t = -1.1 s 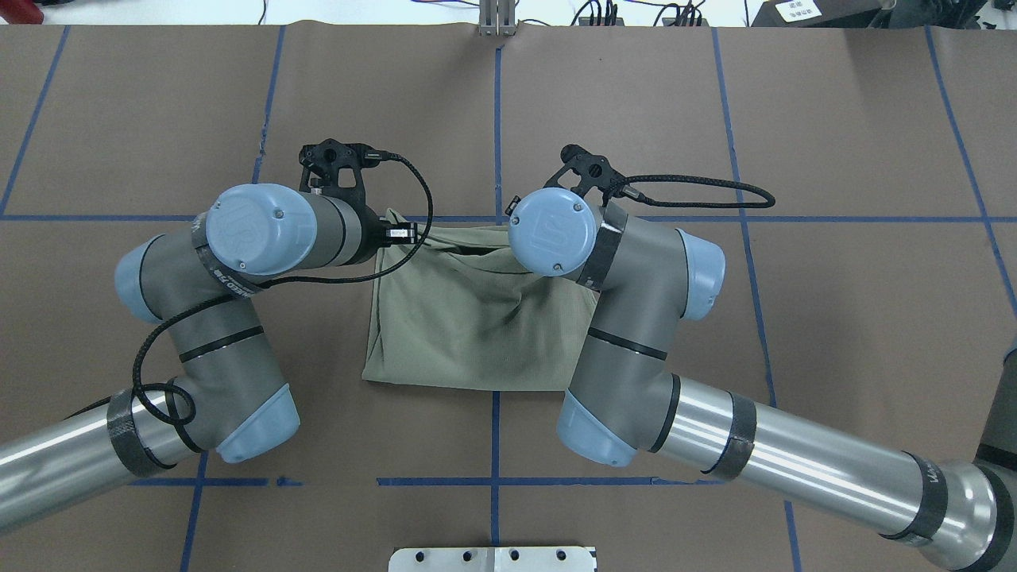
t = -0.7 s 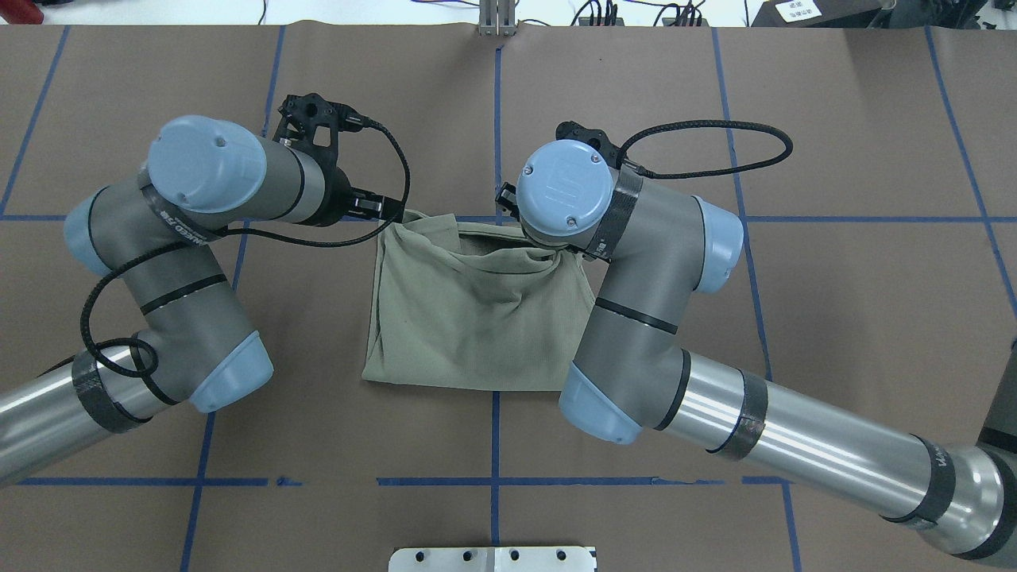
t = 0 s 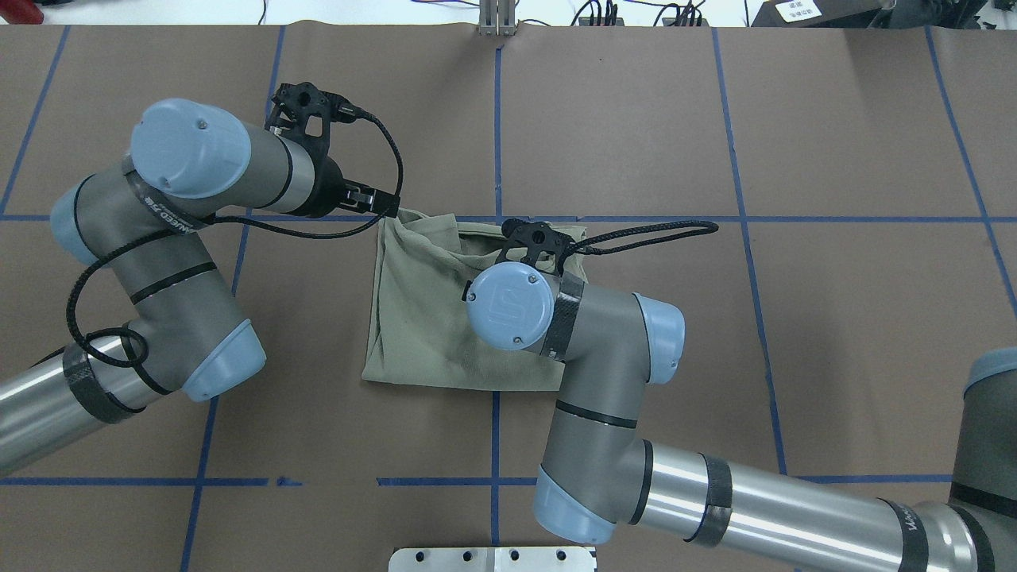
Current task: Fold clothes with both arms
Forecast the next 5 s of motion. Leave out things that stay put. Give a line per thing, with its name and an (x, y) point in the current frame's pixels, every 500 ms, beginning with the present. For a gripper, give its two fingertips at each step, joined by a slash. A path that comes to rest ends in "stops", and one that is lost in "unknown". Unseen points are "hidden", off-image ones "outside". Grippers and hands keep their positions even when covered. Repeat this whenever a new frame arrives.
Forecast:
olive green shirt: (488, 305) (488, 305) (489, 302) (489, 302) (489, 302) (489, 302) (489, 302) (492, 296) (495, 289) stops
robot's left gripper: (335, 193)/(392, 207) (336, 192)/(392, 207) (336, 192)/(392, 207) (335, 193)/(391, 208) (334, 193)/(390, 208) (334, 194)/(391, 208) (334, 196)/(391, 209) (334, 196)/(390, 210) (334, 198)/(390, 212) (334, 197)/(390, 212) (285, 185)/(341, 208)
robot's right gripper: (491, 297)/(547, 316) (527, 254)/(580, 270) (596, 167)/(646, 182) (563, 154)/(614, 175) (534, 209)/(570, 227) (532, 235)/(564, 250) (545, 241)/(552, 244) (556, 223)/(557, 223) (578, 204)/(578, 205) (564, 188)/(591, 198) (617, 160)/(678, 169)

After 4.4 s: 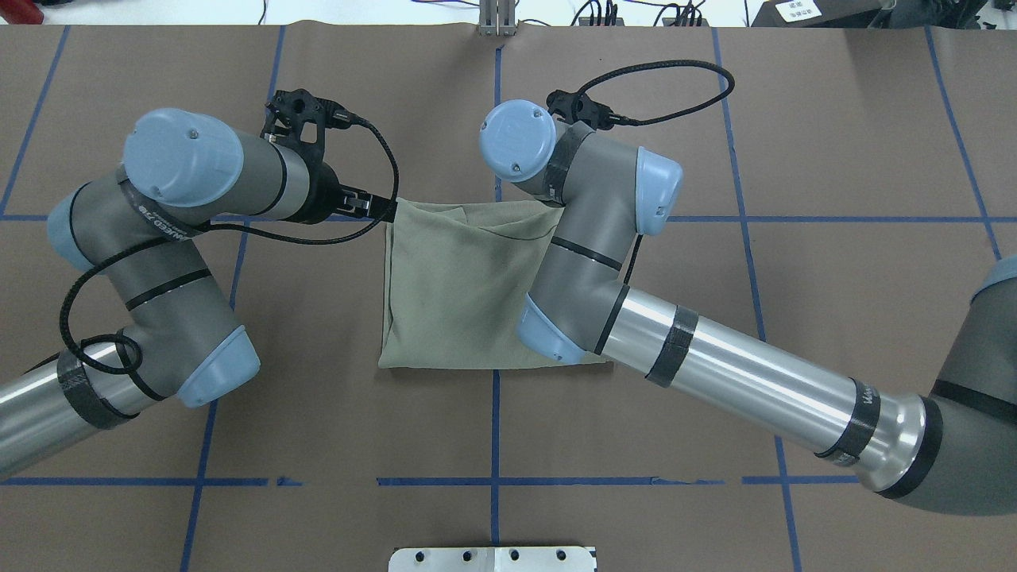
robot's left gripper: (334, 198)/(390, 212) (301, 194)/(357, 215) (121, 110)/(176, 154) outside outside outside outside outside outside outside outside
robot's right gripper: (567, 192)/(588, 200) (596, 161)/(655, 173) (785, 153)/(854, 145) outside outside outside outside outside outside stops

